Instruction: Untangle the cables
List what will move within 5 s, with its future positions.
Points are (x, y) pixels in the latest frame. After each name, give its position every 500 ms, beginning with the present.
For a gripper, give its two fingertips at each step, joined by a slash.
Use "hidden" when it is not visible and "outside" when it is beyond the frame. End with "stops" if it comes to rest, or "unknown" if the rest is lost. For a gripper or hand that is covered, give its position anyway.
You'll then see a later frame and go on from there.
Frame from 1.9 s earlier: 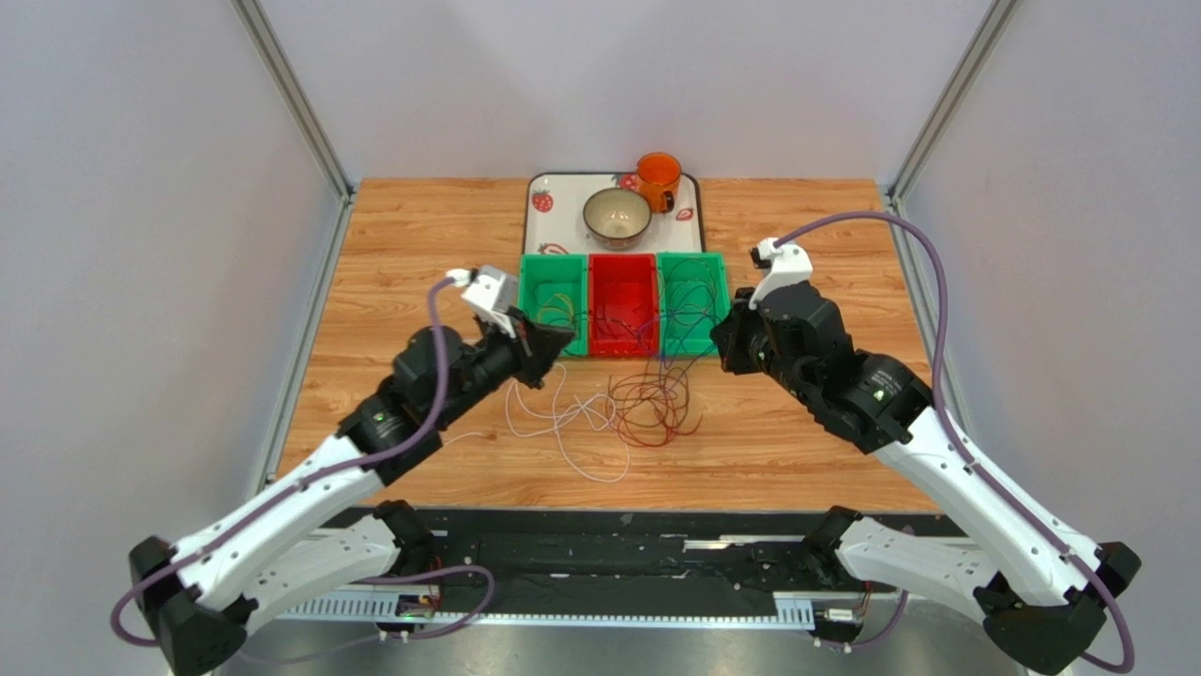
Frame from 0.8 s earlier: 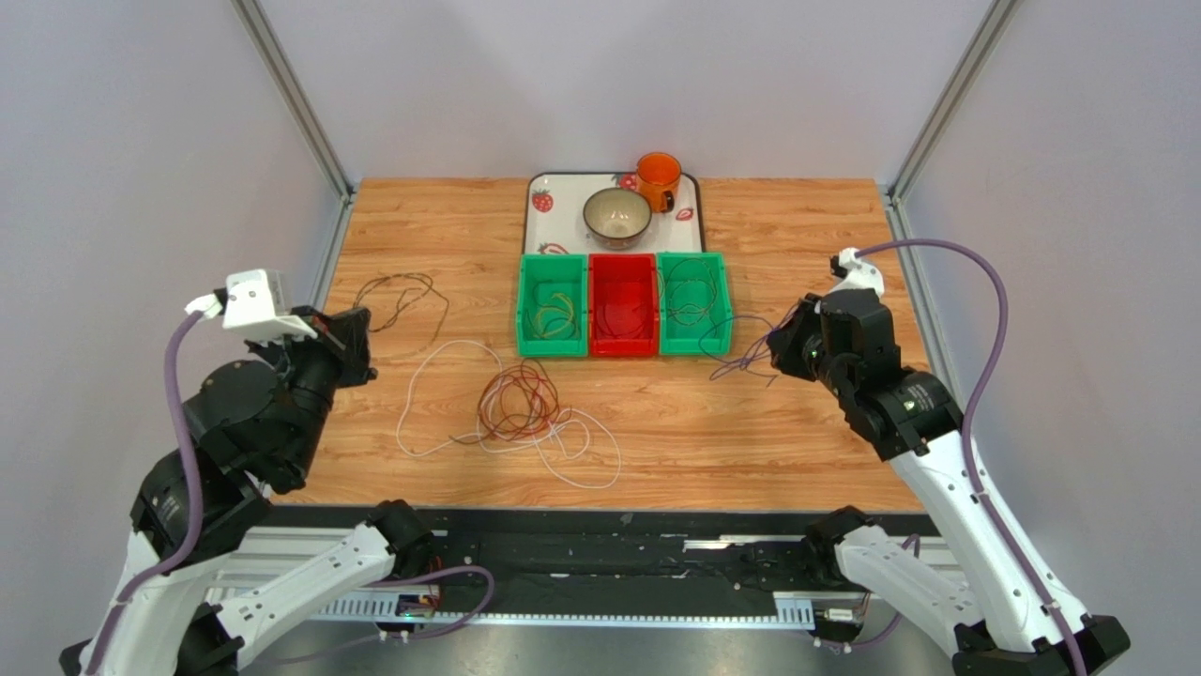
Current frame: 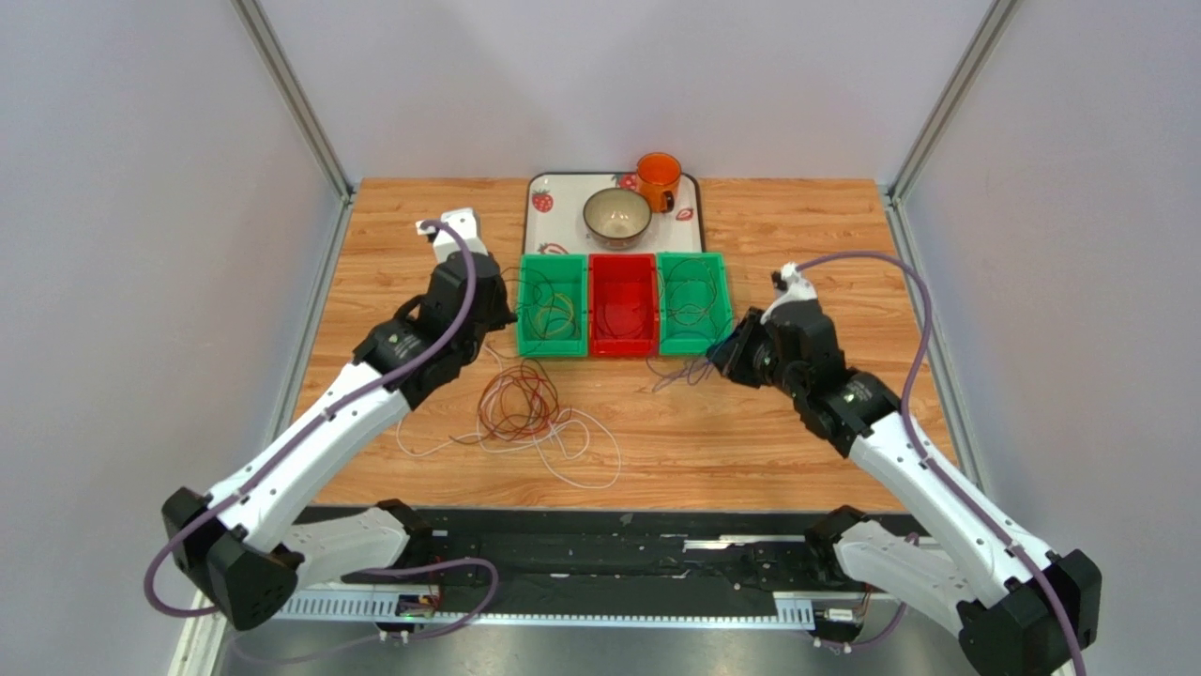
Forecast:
dark brown cable: (512, 329) (557, 275) (554, 304) stops
dark blue cable: (683, 368) (691, 403) (683, 402) (683, 402) (683, 402) (687, 391) (692, 312) (691, 275) (690, 282) (690, 294) (688, 302)
robot's left gripper: (497, 292)/(497, 292) (532, 256)/(532, 256) (540, 270)/(540, 270) (528, 282)/(559, 273) (486, 289)/(525, 281) (420, 370)/(467, 366) (411, 376)/(458, 374) stops
robot's right gripper: (709, 354)/(709, 354) (714, 399)/(714, 399) (704, 396)/(704, 396) (704, 396)/(704, 396) (704, 396)/(704, 396) (708, 388)/(708, 388) (719, 275)/(719, 275) (723, 248)/(723, 248) (718, 259)/(718, 259) (716, 269)/(716, 269) (702, 276)/(702, 276)

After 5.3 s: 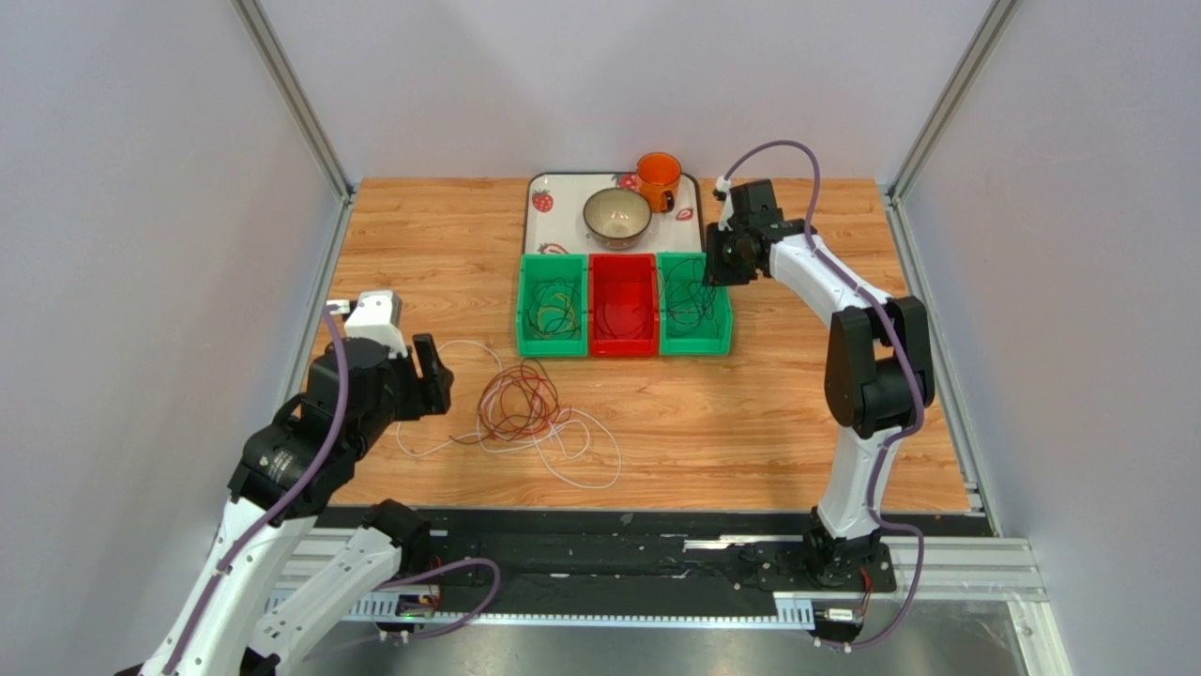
red cable: (518, 402) (518, 402) (518, 402) (518, 402) (518, 402) (518, 402) (518, 402) (518, 402) (518, 402) (517, 397) (504, 376)
robot's left gripper: (408, 376)/(451, 374) (409, 376)/(452, 374) (412, 377)/(454, 375) (428, 375)/(468, 375) (481, 367)/(517, 361) (522, 348)/(555, 351) (521, 370)/(553, 374) (519, 394)/(552, 399) (516, 382)/(534, 387) (524, 370)/(524, 370) (485, 277)/(485, 277)
robot's right gripper: (707, 282)/(715, 282) (717, 275)/(730, 275) (704, 306)/(711, 307) (663, 390)/(670, 389) (652, 401)/(660, 399) (647, 407)/(655, 406) stops

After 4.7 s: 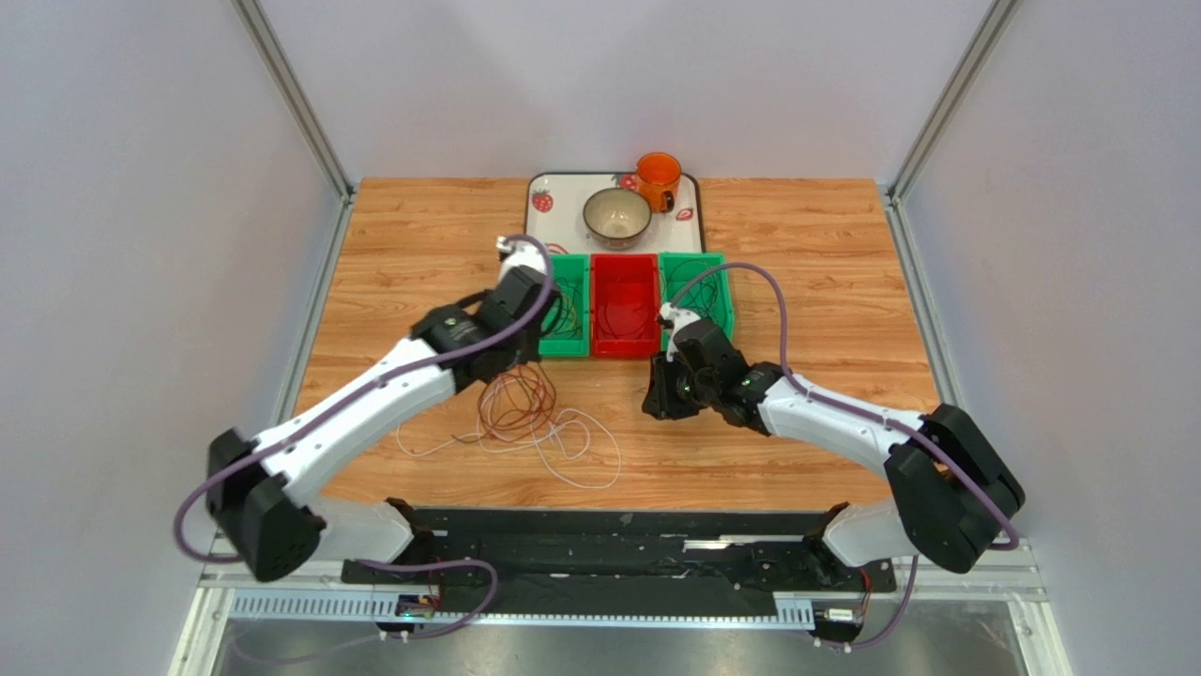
red cable: (516, 394) (497, 365) (489, 356) (496, 372) (497, 374) (497, 374) (499, 374) (499, 364) (447, 283) (432, 225) (385, 205)
brown cable: (518, 402) (511, 393) (506, 393) (505, 404) (505, 406) (505, 406) (505, 406) (506, 404) (552, 405) (588, 406) (602, 404)
robot's left gripper: (520, 339)/(520, 339) (481, 262)/(481, 262) (453, 251)/(453, 251) (476, 273)/(476, 273) (481, 279)/(481, 279) (478, 279)/(478, 279) (478, 279)/(478, 279) (478, 274)/(478, 274) (377, 161)/(377, 161) (308, 39)/(308, 39) outside
robot's right gripper: (644, 407)/(652, 406) (644, 407)/(652, 406) (636, 407)/(651, 402) (572, 351)/(585, 341) (526, 356)/(540, 344) (513, 360)/(527, 347) (500, 364)/(511, 352) (506, 358)/(506, 358) (615, 357)/(615, 357) (662, 359)/(662, 359) (682, 351)/(682, 351)

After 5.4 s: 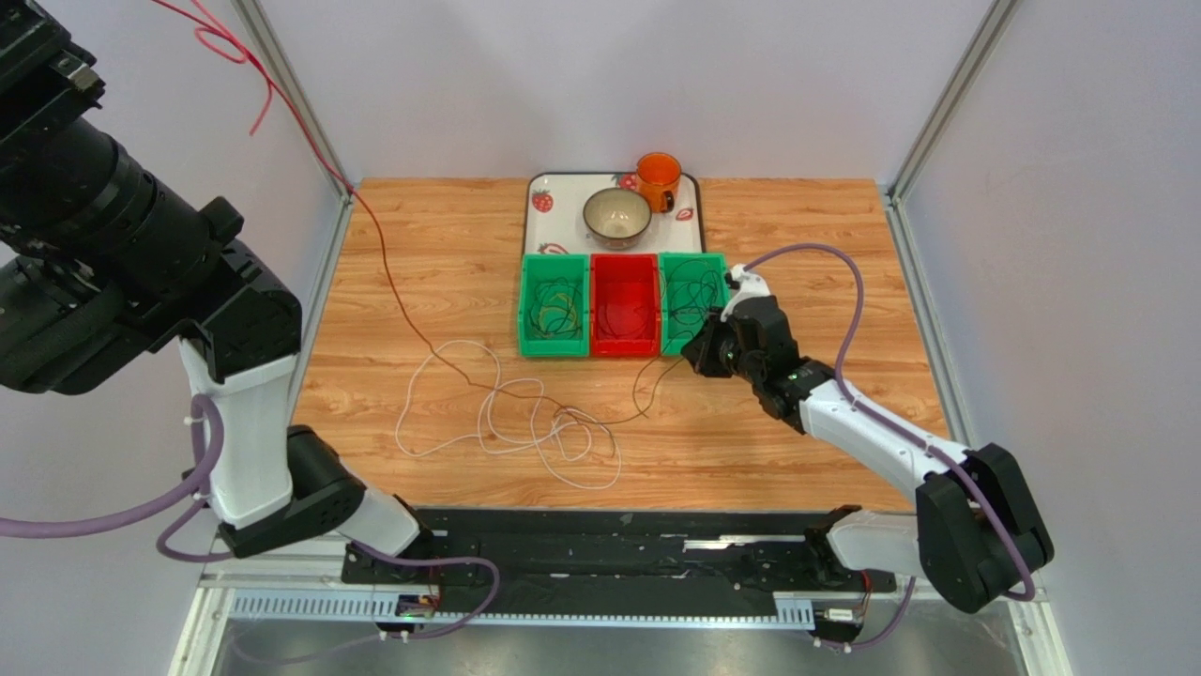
red cable: (338, 197) (287, 228) (329, 275) (495, 328) (570, 357) (593, 351) (587, 322) (595, 316) (612, 330) stops
brown cable: (608, 402) (721, 357) (788, 298) (785, 243) (759, 259) (740, 332) (706, 409) (687, 431) stops
robot's left gripper: outside outside (14, 92)/(14, 92) (398, 208)/(398, 208) (501, 298)/(501, 298) (570, 249)/(570, 249) (543, 213)/(543, 213) (598, 218)/(598, 218) (617, 230)/(617, 230) (630, 246)/(630, 246) (632, 271)/(632, 271)
robot's right gripper: (685, 349)/(685, 349) (773, 354)/(773, 354) (899, 262)/(899, 262) (859, 110)/(859, 110) (836, 67)/(836, 67) (792, 252)/(792, 252) (729, 376)/(729, 376) stops

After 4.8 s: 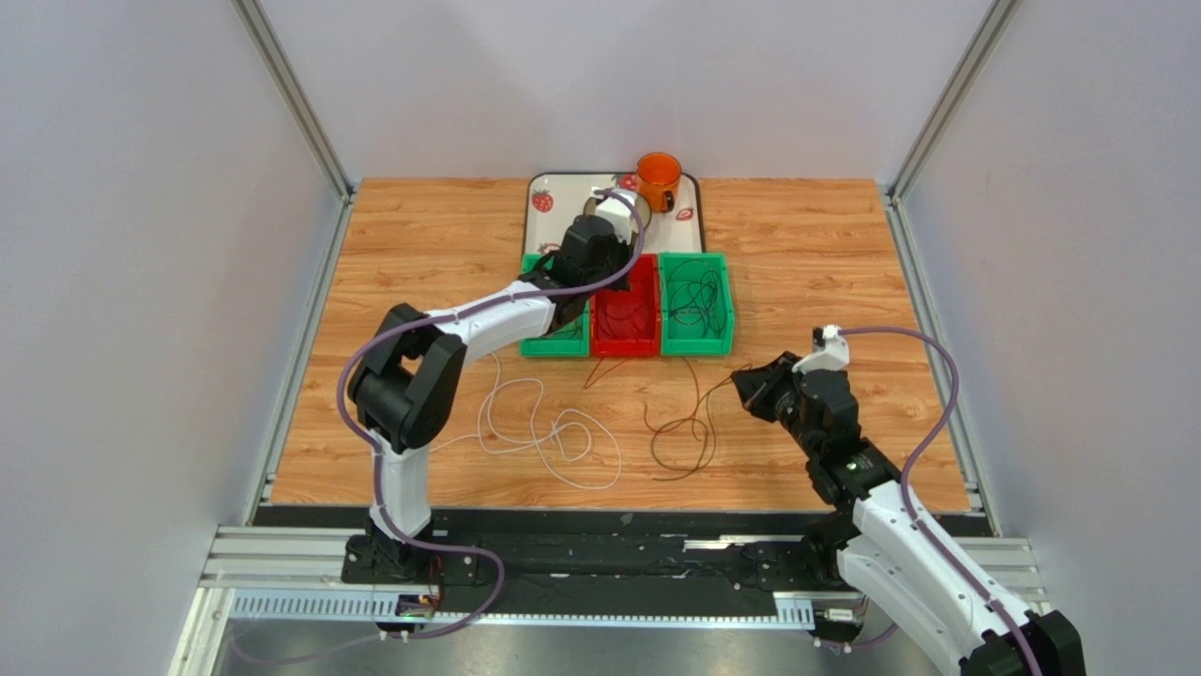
red cable: (619, 325) (619, 325) (619, 325) (619, 325) (619, 325) (622, 316) (628, 301) stops
robot's left gripper: (632, 262)/(632, 262) (615, 269)/(655, 281) (607, 263)/(650, 275) (584, 327)/(623, 345) (599, 367)/(631, 383) (632, 336)/(632, 336) (629, 216)/(629, 216) (624, 186)/(624, 186) (604, 206)/(604, 206) stops
robot's right gripper: (734, 375)/(734, 375) (733, 375)/(733, 375) (733, 373)/(733, 373) (733, 373)/(733, 373) (732, 374)/(732, 374) (732, 374)/(732, 374) (732, 377)/(732, 377) (766, 440)/(766, 440) (764, 371)/(814, 403) (677, 422)/(717, 429) (644, 421)/(685, 417)

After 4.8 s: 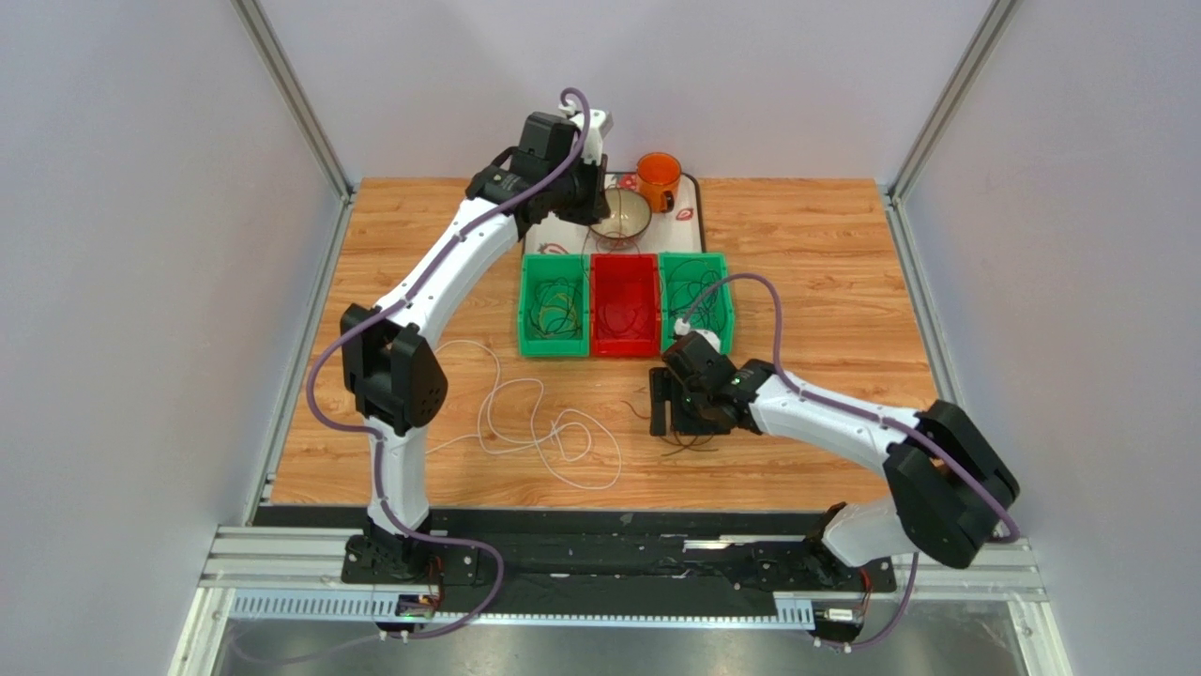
red cable: (621, 299) (621, 299) (621, 299) (619, 302) (618, 322) (617, 327) (617, 327) (617, 327) (617, 327) (617, 327) (623, 316)
brown cable: (685, 411) (685, 411) (687, 409) (696, 397) (740, 422) (751, 428) (751, 428) (746, 445) (744, 456) stops
robot's left gripper: (610, 213)/(610, 213) (610, 213)/(610, 213) (612, 213)/(612, 213) (619, 219)/(619, 219) (634, 278)/(634, 278) (616, 281)/(649, 285) (613, 272)/(651, 285) (579, 327)/(612, 347) (591, 351)/(618, 370) (605, 370)/(605, 370) (625, 326)/(625, 326)
robot's right gripper: (653, 430)/(693, 428) (646, 423)/(679, 417) (666, 424)/(666, 424) (688, 366)/(688, 366) (710, 377)/(710, 377) (710, 378)/(710, 378) (711, 383)/(711, 383) (703, 396)/(703, 396) (695, 433)/(695, 433) (686, 435)/(686, 435) (684, 435)/(684, 435)

